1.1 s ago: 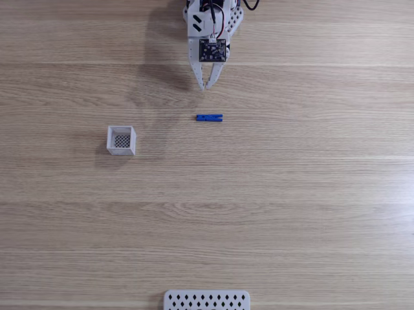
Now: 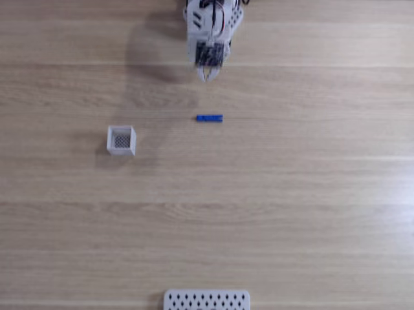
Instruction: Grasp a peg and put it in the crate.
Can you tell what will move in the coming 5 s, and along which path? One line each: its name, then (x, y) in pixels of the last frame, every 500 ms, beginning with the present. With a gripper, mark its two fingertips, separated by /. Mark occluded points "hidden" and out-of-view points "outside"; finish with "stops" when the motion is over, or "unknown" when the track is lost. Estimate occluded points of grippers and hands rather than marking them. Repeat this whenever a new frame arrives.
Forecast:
blue clothes peg: (210, 118) (210, 118) (210, 118) (210, 118) (210, 118) (210, 118) (210, 116) (194, 115) (169, 117) (139, 128) (116, 137)
gripper: (205, 79)/(205, 79) (219, 95)/(219, 95) (213, 100)/(212, 104) (213, 99)/(210, 111) (213, 106)/(210, 118) (214, 107)/(212, 119) (214, 107)/(212, 119) (213, 107)/(213, 110) (165, 117)/(168, 119) (111, 136)/(115, 138) (113, 136)/(117, 138)

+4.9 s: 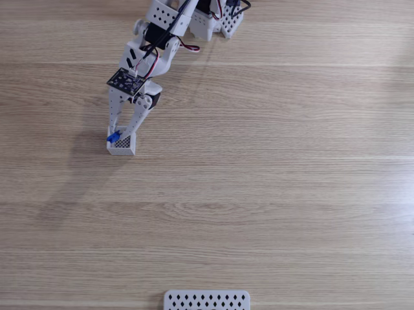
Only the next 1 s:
gripper: (113, 136)/(117, 138) (113, 137)/(127, 145) (112, 135)/(112, 135)

